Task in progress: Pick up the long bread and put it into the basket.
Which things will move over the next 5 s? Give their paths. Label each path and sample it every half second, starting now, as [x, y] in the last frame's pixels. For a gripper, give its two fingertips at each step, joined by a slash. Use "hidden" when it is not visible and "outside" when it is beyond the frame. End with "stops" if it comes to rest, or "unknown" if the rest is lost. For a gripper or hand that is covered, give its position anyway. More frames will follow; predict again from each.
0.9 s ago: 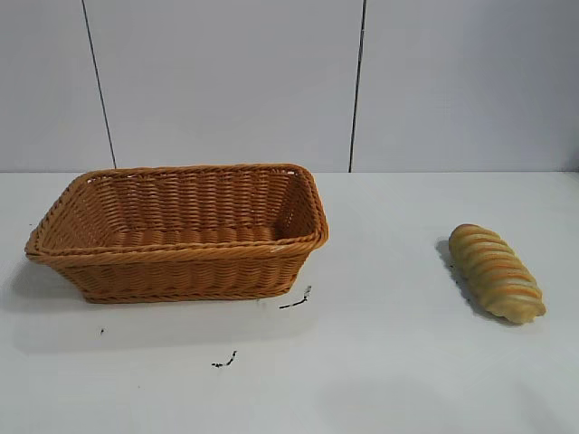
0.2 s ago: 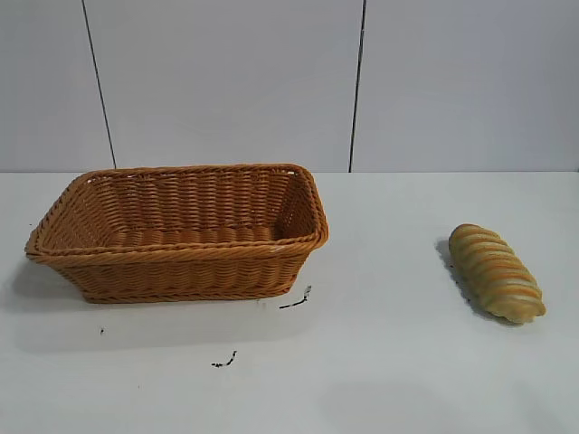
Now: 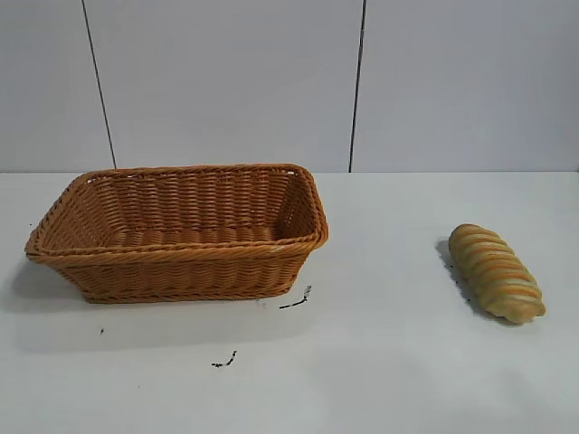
long ridged bread loaf: [496, 273] [496, 273] [496, 273] [496, 273] [496, 273] [496, 273] [507, 259] [508, 154] [417, 90] [259, 85] [205, 156]
black robot gripper: outside outside [507, 182]/[577, 178] [471, 236]/[552, 231] [451, 273]/[534, 269] [453, 279]/[527, 274] [482, 266]/[525, 258] [490, 161]/[521, 151] [402, 99]/[430, 88] [249, 100]/[268, 85] [199, 173]/[213, 156]

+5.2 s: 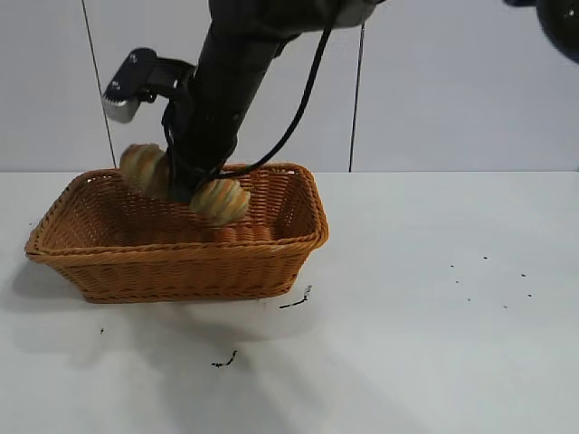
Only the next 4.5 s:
long ridged bread loaf: [184, 184] [172, 218] [157, 250] stops
black robot gripper: [179, 203]/[192, 184] [167, 234]/[181, 216] [150, 182]/[168, 165] [274, 144]/[320, 134] [385, 118]/[455, 114] [448, 109]/[523, 107] [490, 54]/[570, 52] outside outside outside

